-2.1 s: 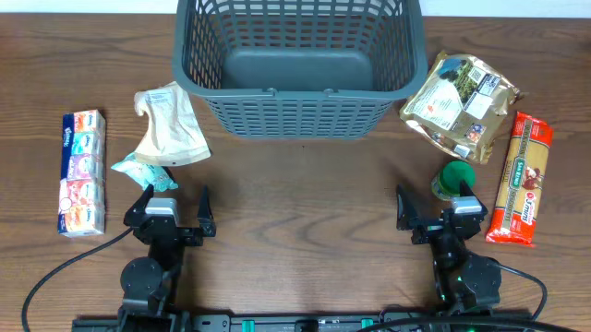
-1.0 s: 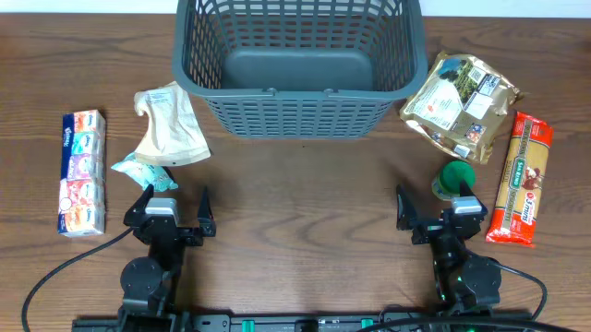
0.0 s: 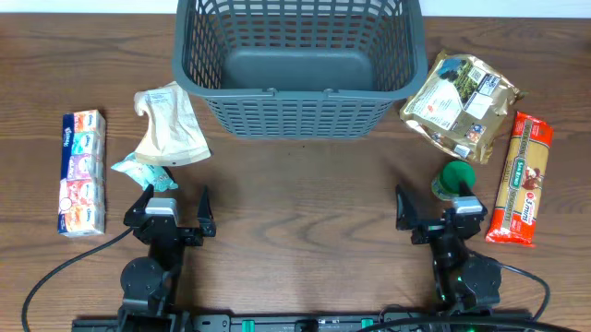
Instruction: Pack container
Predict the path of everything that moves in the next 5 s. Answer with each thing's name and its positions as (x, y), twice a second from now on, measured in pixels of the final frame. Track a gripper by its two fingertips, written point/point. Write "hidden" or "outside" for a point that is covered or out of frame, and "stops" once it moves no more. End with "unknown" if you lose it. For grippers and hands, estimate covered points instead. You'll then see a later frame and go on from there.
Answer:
green-lidded jar: (453, 181) (453, 181) (453, 181) (453, 181) (453, 181) (453, 181) (451, 183) (454, 172) (475, 114) hidden hidden
robot's right gripper: (405, 187)/(452, 184) (394, 191)/(437, 187) (425, 189)/(481, 189) (478, 169)/(529, 200) (457, 146)/(501, 171) (434, 169)/(473, 190) (437, 180)/(462, 194) (440, 181)/(465, 193) (474, 76)/(503, 89) outside (332, 54)/(356, 42)

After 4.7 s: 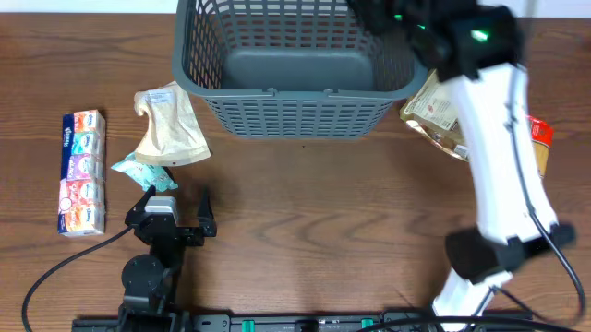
gold foil bag: (461, 105) (461, 105) (461, 105) (461, 105) (461, 105) (461, 105) (460, 105) (459, 106) (458, 106) (455, 104) (460, 88)
robot's right gripper: outside (330, 71)/(353, 60) (330, 100)/(351, 90) (329, 101)/(352, 90) (325, 96)/(356, 82) outside (550, 17)/outside (488, 87)/(524, 112) (464, 117)/(497, 139) (459, 117)/(480, 131) (468, 120)/(468, 120)

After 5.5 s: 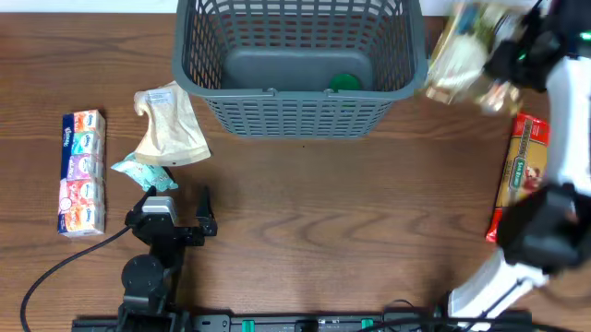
green-lidded jar: (344, 89) (344, 89) (347, 89) hidden (361, 91) stops
gold foil bag: (477, 57) (422, 13) (315, 39) (295, 55) (307, 61) (310, 59) stops
robot's right gripper: (501, 65)/(502, 65) outside (328, 27)/(329, 27) (319, 56)/(319, 56) (307, 74)/(326, 46) outside outside (544, 157)/(587, 185) (500, 160)/(541, 178) (507, 161)/(549, 179) (502, 168)/(543, 186)

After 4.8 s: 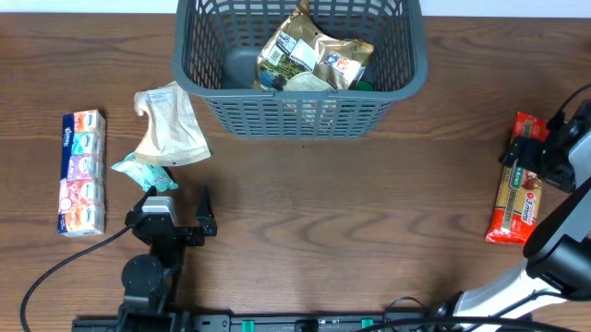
red spaghetti packet: (520, 179) (519, 179) (518, 175) (503, 129) (476, 51) (355, 20) (308, 48) (300, 90) (297, 101) stops
robot's left gripper: (157, 188)/(205, 188) (157, 188)/(205, 188) (157, 188)/(205, 188) (157, 188)/(205, 188) (157, 188)/(205, 188) (157, 188)/(205, 188) (157, 188)/(205, 188) (157, 188)/(205, 188) (131, 200)/(183, 192) (96, 163)/(161, 153) (102, 119)/(159, 108)
robot's right gripper: (509, 162)/(551, 180) (502, 168)/(543, 186) (512, 174)/(527, 181) (491, 155)/(491, 155) (490, 6)/(490, 6) outside (295, 65)/(295, 65) (283, 68)/(296, 19) outside (512, 31)/(566, 41) (504, 43)/(556, 52)

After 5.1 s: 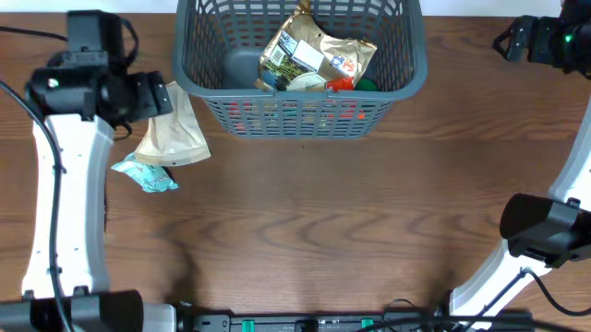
beige pouch: (171, 126) (171, 126) (171, 126) (171, 126) (170, 128) (167, 131) (155, 121) (146, 48) (231, 46) (285, 68) (265, 67)
robot's left gripper: (101, 111)/(156, 99) (118, 119)/(164, 110) (123, 99)/(166, 92) (136, 117)/(176, 111) (141, 128)/(180, 121) (158, 136)/(170, 134) (148, 115)/(150, 114) (136, 25)/(138, 26) outside (269, 20)/(285, 64) outside/(189, 22)
robot's right gripper: (504, 44)/(556, 52) (504, 48)/(556, 55) (503, 50)/(555, 58) (503, 50)/(555, 58) (503, 50)/(555, 58) (502, 54)/(553, 62) (500, 58)/(552, 64) (500, 59)/(552, 64) (499, 61)/(551, 66) (497, 69)/(548, 73) (496, 69)/(548, 74)

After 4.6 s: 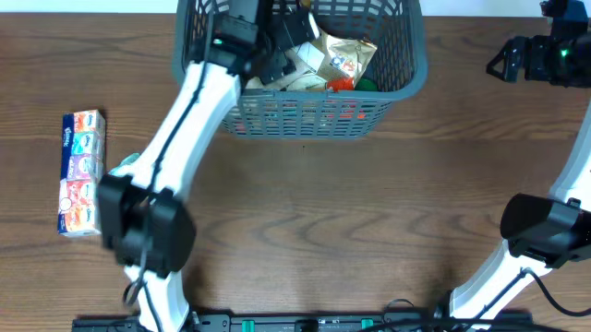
beige pouch: (280, 68) (261, 66) stops
small teal packet: (143, 174) (143, 174) (143, 174) (144, 175) (145, 176) (140, 107) (135, 37) (245, 7) (251, 44) (230, 89) (230, 89)
robot's left gripper: (261, 7)/(281, 53) (81, 29)/(154, 49) (81, 160)/(126, 130) (129, 191)/(164, 163) (145, 191)/(165, 174) (139, 162)/(143, 159) (128, 72)/(133, 76) outside/(234, 1) (240, 24)/(255, 65) outside/(227, 21) (12, 122)/(80, 115)

